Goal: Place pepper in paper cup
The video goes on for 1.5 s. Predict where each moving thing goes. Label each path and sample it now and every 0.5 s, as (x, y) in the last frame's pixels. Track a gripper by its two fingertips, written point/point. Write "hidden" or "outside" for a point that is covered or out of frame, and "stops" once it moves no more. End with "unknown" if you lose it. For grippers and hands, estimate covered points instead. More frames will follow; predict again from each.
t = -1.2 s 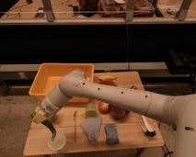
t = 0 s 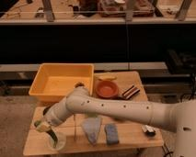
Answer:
robot's right gripper: (40, 126)/(39, 128) (41, 127)/(40, 128) (43, 123)/(38, 135) (45, 118)/(37, 142)

